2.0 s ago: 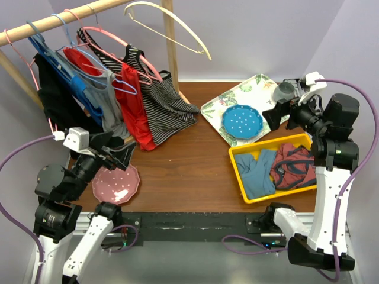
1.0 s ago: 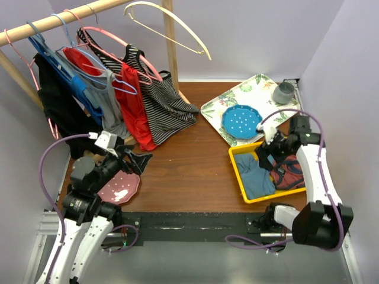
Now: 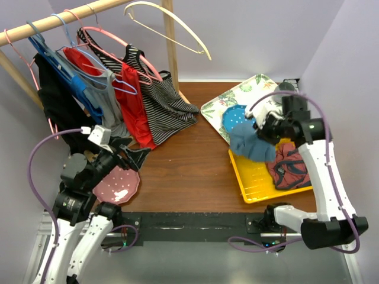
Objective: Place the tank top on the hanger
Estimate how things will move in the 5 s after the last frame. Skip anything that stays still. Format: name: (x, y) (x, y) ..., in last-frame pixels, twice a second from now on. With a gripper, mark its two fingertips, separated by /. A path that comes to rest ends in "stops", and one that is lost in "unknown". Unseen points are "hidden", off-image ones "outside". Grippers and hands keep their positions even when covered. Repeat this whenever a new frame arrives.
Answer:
blue tank top: (252, 142) (203, 134) (189, 182) (190, 181) (190, 181) (187, 167) (187, 169) (192, 173) (193, 174) (193, 174) (187, 161)
robot's left gripper: (132, 139)/(150, 147) (131, 135)/(149, 143) (139, 146)/(155, 151) (158, 175)/(172, 175) (172, 181)/(172, 181) (155, 158)/(155, 158) (149, 166)/(163, 167) (168, 162)/(182, 164) (186, 161)/(197, 164) (189, 157)/(189, 157) (165, 134)/(165, 134)
robot's right gripper: (259, 136)/(260, 136) (210, 132)/(210, 131) (209, 175)/(208, 161) (191, 166)/(197, 156) (195, 159)/(195, 159) (211, 111)/(212, 110) (213, 145)/(213, 145) (221, 159)/(221, 159) (223, 159)/(223, 159) (223, 161)/(223, 161) (220, 130)/(220, 129)

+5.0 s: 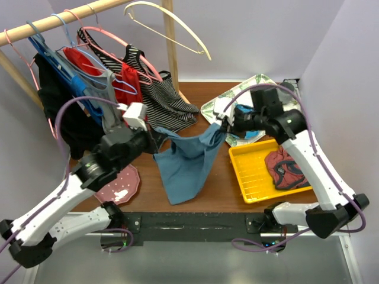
blue tank top: (187, 161) (190, 163) (188, 171) (188, 174) stops
cream hanger: (168, 28) (168, 28) (168, 28) (168, 28) (168, 28) (165, 28) (166, 25) (168, 18) (191, 46) (227, 91) (220, 137)
robot's left gripper: (166, 134)/(166, 134) (157, 144)/(157, 144) (154, 168)/(169, 170) (142, 158)/(159, 160) (141, 157)/(159, 159) (140, 157)/(158, 159) (139, 157)/(158, 159) (141, 156)/(159, 159) (137, 150)/(157, 157) (137, 142)/(155, 160) (156, 146)/(168, 169)
robot's right gripper: (220, 130)/(220, 130) (224, 152)/(224, 150) (218, 140)/(223, 123) (198, 56)/(215, 44) (191, 55)/(200, 51) (190, 53)/(192, 52) (194, 47)/(195, 45) (195, 40)/(197, 39) (213, 46)/(214, 44) (254, 103)/(255, 100) (254, 146)/(255, 143)

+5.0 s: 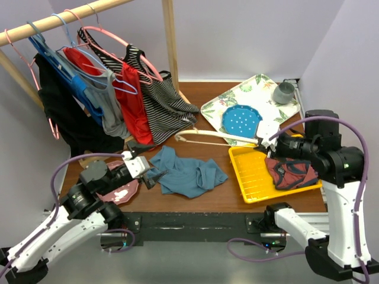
cream hanger: (220, 138) (202, 155) (197, 161) (197, 162) (201, 163) (204, 161) (225, 154) (222, 158) (217, 157) (206, 154) (195, 154)
robot's left gripper: (156, 146)/(168, 169) (162, 149)/(171, 171) (168, 157)/(171, 164) (168, 163)/(169, 165) (178, 163)/(179, 164) (175, 154)/(180, 164) (148, 156)/(166, 161) (145, 167)/(155, 167) (151, 167)/(151, 167) (151, 163)/(151, 163) (156, 150)/(156, 150)
robot's right gripper: (254, 146)/(255, 143) (238, 153)/(238, 150) (234, 157)/(234, 154) (230, 166)/(227, 150) (209, 172)/(203, 156) (201, 160)/(201, 158) (222, 154)/(222, 151) (219, 156)/(219, 154) (214, 155)/(214, 153) (201, 152)/(201, 151) (193, 156)/(193, 154)

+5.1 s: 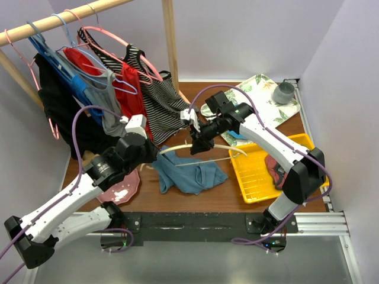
cream hanger: (193, 154) (192, 156) (193, 160) (191, 161) (186, 158) (175, 159) (173, 157) (170, 158) (167, 161) (171, 163) (176, 165)
robot's left gripper: (157, 148)/(157, 148) (145, 137)/(164, 144) (161, 146)/(169, 169) (179, 158)/(181, 175) (175, 162)/(176, 164) (169, 162)/(170, 163) (167, 160)/(168, 161) (165, 162)/(166, 162) (161, 165)/(162, 166) (163, 168)/(164, 169) (169, 173)/(170, 174)
robot's right gripper: (191, 153)/(191, 151) (191, 151)/(191, 149) (195, 159)/(194, 157) (194, 161)/(193, 159) (195, 156)/(191, 142) (209, 156)/(210, 138) (198, 196)/(194, 180) (200, 192)/(196, 182) (206, 176)/(206, 175) (223, 149)/(223, 149) (229, 134)/(229, 134)

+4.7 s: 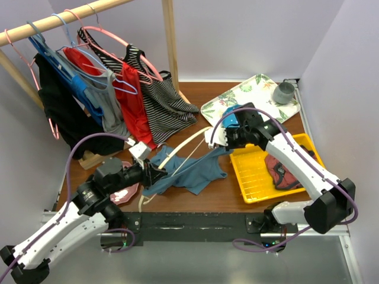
cream hanger: (175, 164) (178, 165) (181, 166) (182, 165) (181, 164) (178, 164) (175, 159) stops
robot's left gripper: (165, 170)/(167, 171) (169, 174)/(170, 175) (172, 174)/(173, 175) (174, 173)/(175, 174) (172, 171)/(173, 172) (172, 169)/(173, 170) (169, 162)/(170, 163) stops
robot's right gripper: (227, 142)/(227, 141) (231, 133)/(231, 133) (228, 128)/(228, 127) (225, 129)/(225, 129) (224, 125)/(224, 124) (212, 135)/(212, 131) (210, 139)/(215, 128) (201, 129)/(210, 126) (205, 126)/(212, 124) (208, 125)/(210, 125) (209, 126)/(210, 126)

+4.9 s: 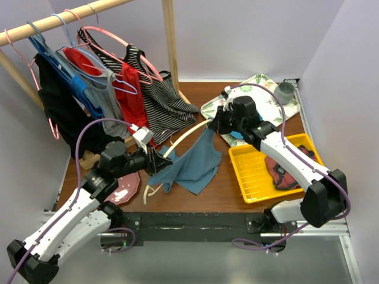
blue tank top: (191, 164) (191, 164) (190, 163) (190, 162) (191, 161) (192, 160) (189, 163) (187, 165) (185, 169) (182, 171) (190, 165)
cream hanger: (176, 157) (176, 156) (175, 155) (176, 153) (176, 154) (176, 156) (176, 156) (173, 157) (175, 162) (176, 165) (196, 151)
robot's right gripper: (210, 126)/(210, 126) (203, 128)/(212, 127) (204, 130)/(205, 130) (198, 126)/(199, 126) (215, 116)/(216, 116) (213, 114)/(213, 113) (208, 139)/(212, 124) (223, 147)/(221, 126) (218, 156)/(214, 147) (219, 168)/(214, 154) (219, 157)/(218, 154)

